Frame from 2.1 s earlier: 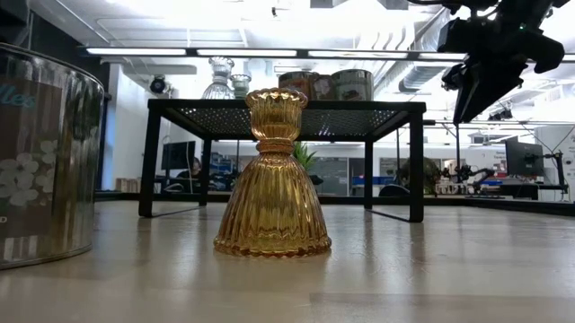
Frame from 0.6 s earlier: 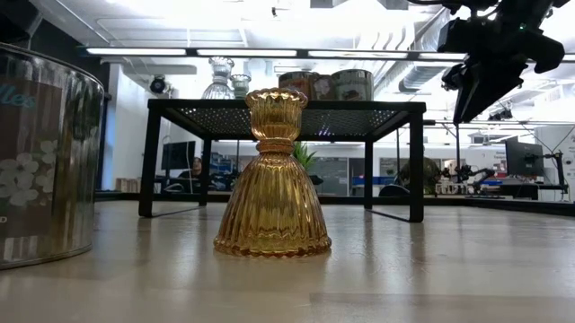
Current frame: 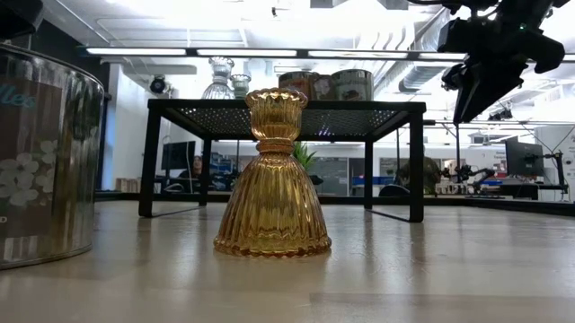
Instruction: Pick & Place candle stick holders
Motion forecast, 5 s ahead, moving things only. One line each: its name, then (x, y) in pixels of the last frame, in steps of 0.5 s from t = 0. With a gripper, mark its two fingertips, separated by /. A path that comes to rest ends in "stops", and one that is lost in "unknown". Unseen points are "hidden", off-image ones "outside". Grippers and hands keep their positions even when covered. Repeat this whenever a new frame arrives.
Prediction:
robot's left gripper: outside outside outside outside outside outside outside outside outside (253, 40)/(254, 39) (253, 52)/(254, 50)

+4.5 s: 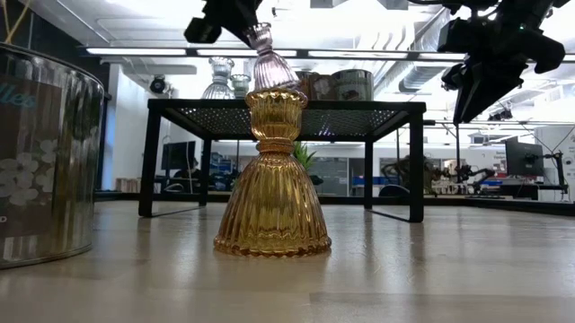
pink glass candlestick holder: (270, 60) (275, 51) (280, 42) (280, 48) (275, 67) (268, 77) (267, 79) stops
robot's left gripper: (254, 41)/(255, 40) (252, 52)/(254, 50) (261, 34)/(262, 32) (264, 31)/(265, 30) (267, 48)/(268, 47) (259, 61)/(260, 60) (257, 69)/(258, 68) stops

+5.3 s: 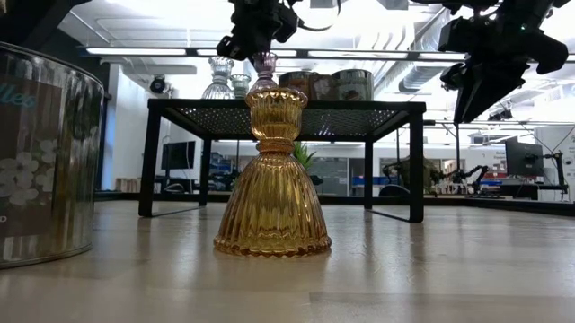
clear glass candlestick holder: (219, 85) (199, 84) stops
robot's left gripper: (258, 68)/(259, 67) (249, 74)/(250, 73) (248, 76)/(249, 74) (247, 77)/(252, 73) (256, 65)/(262, 60) (260, 35)/(265, 29) outside (143, 59)/(147, 55) (155, 97)/(155, 93) (168, 80)/(167, 76) (168, 87)/(168, 84)
robot's right gripper: (464, 123)/(457, 124) (464, 123)/(457, 124) (464, 123)/(457, 124) (464, 123)/(457, 124) (464, 123)/(457, 124) (464, 123)/(457, 124) (464, 109)/(457, 110) (462, 90)/(457, 90) (458, 86)/(453, 87) (453, 82)/(448, 82) (447, 77)/(442, 77)

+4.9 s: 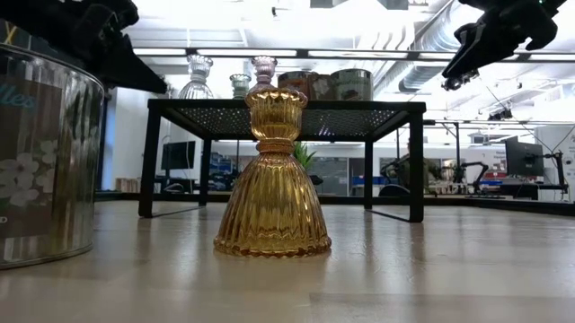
clear glass candlestick holder: (197, 84) (197, 84) (206, 85) (212, 85) stops
robot's left gripper: (167, 85)/(167, 82) (175, 93)/(175, 90) (185, 91)/(186, 88) (193, 91)/(195, 88) (194, 87)/(195, 84) (185, 78)/(186, 73) (177, 85)/(177, 81) (165, 83)/(165, 76) (168, 64)/(169, 57) (164, 73)/(164, 66) (146, 67)/(145, 63)
robot's right gripper: (447, 77)/(442, 77) (447, 77)/(442, 77) (447, 77)/(442, 77) (447, 77)/(443, 77) (447, 77)/(443, 77) (457, 86)/(453, 87) (463, 90)/(458, 92) (463, 105)/(457, 104) (468, 105)/(462, 104) (482, 97)/(474, 101) (505, 68)/(492, 76)

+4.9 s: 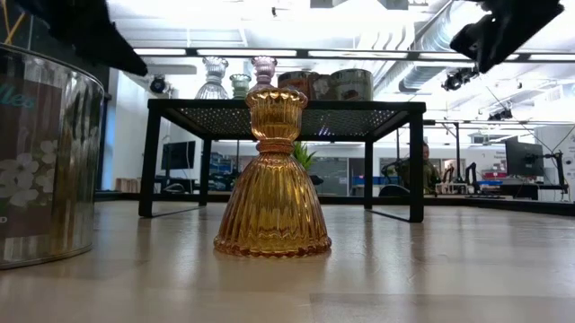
robot's left gripper: (150, 64)/(149, 60) (136, 68)/(132, 62) (127, 71)/(121, 65) (112, 67)/(103, 60) (105, 66)/(94, 59) (98, 67)/(86, 60) (99, 69)/(87, 63) (98, 69)/(86, 63) (99, 66)/(87, 59) stops
robot's right gripper: (491, 66)/(479, 73) (568, 76)/(546, 86) outside/(570, 106) outside/(569, 67) outside outside outside outside outside outside outside

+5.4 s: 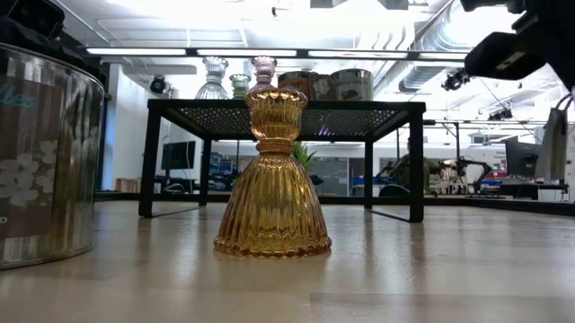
silver candle jar with pale green label: hidden (571, 68) (458, 36) (378, 39) (333, 53) (311, 67) (307, 72) stops
robot's right gripper: outside outside outside (379, 20)/(379, 20) (329, 40)/(329, 40) (312, 52)/(312, 52) (305, 60)/(305, 60) stops

